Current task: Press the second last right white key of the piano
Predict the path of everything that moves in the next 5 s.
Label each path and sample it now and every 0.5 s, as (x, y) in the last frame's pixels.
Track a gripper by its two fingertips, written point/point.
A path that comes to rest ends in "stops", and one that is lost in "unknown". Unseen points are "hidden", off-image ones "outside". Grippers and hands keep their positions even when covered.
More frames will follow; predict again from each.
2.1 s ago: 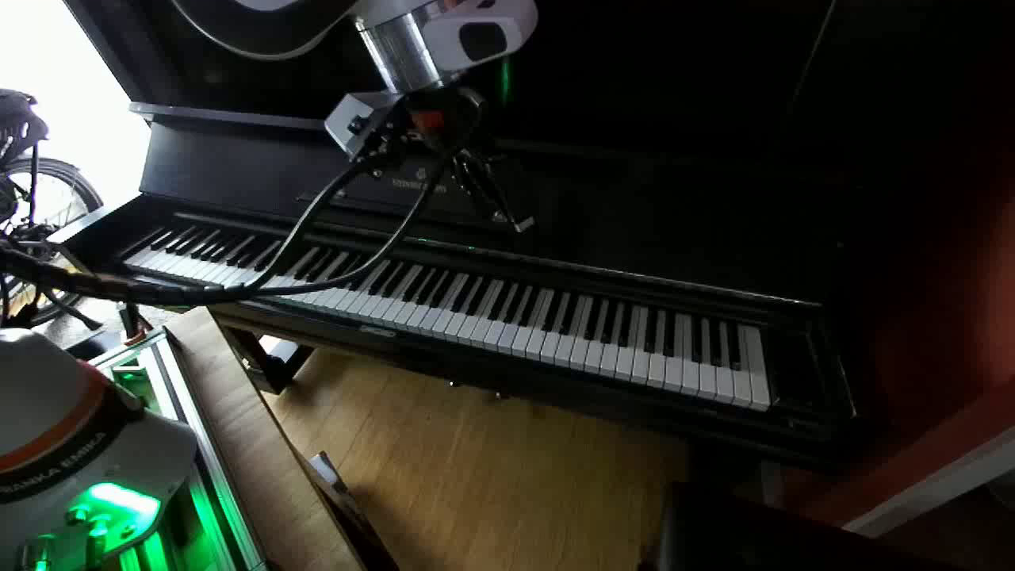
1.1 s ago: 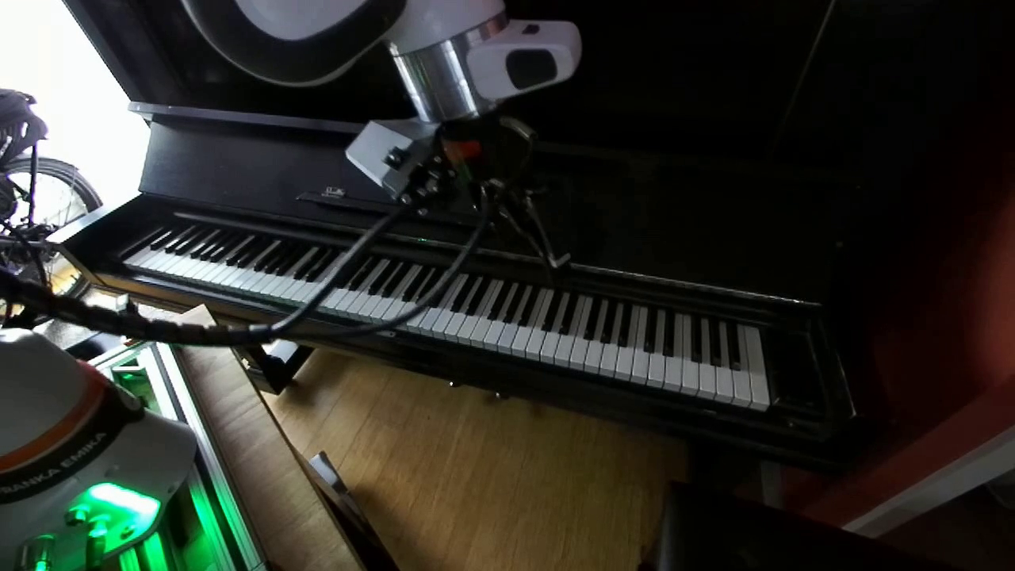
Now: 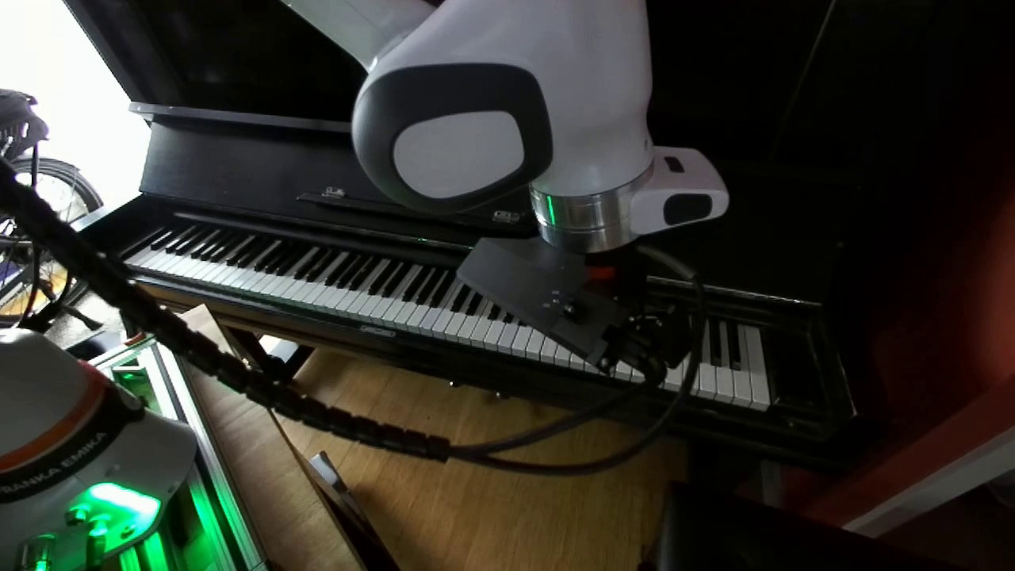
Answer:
black robot gripper: (633, 332)/(625, 300) (631, 320)/(628, 310) (690, 341)/(688, 333) (738, 347)/(736, 339) (752, 350)/(750, 342) (756, 352)/(755, 344) (758, 354)/(756, 346) (755, 354)/(754, 346) (750, 360)/(749, 352) (747, 367)/(745, 359) (744, 374)/(743, 366)

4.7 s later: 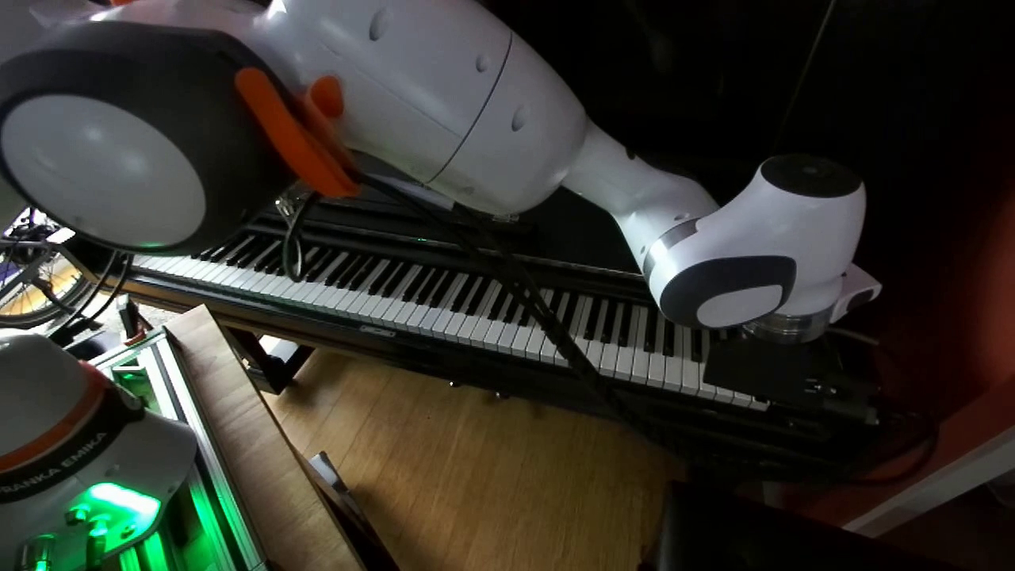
black robot gripper: (745, 370)/(744, 362) (744, 375)/(742, 368) (743, 379)/(742, 371) (743, 382)/(741, 374) (742, 385)/(741, 377) (742, 385)/(741, 377) (742, 385)/(741, 377) (751, 375)/(749, 367) (766, 360)/(765, 352) (771, 349)/(770, 341) (771, 338)/(770, 331)

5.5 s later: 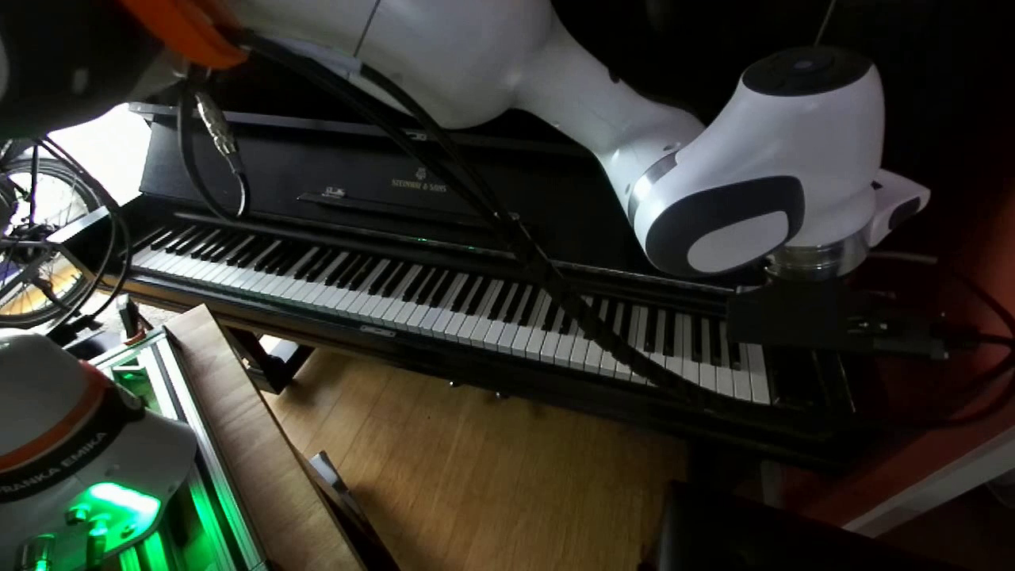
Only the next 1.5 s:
black robot gripper: (764, 320)/(763, 312) (749, 301)/(747, 293) (729, 281)/(727, 273) (704, 263)/(703, 255)

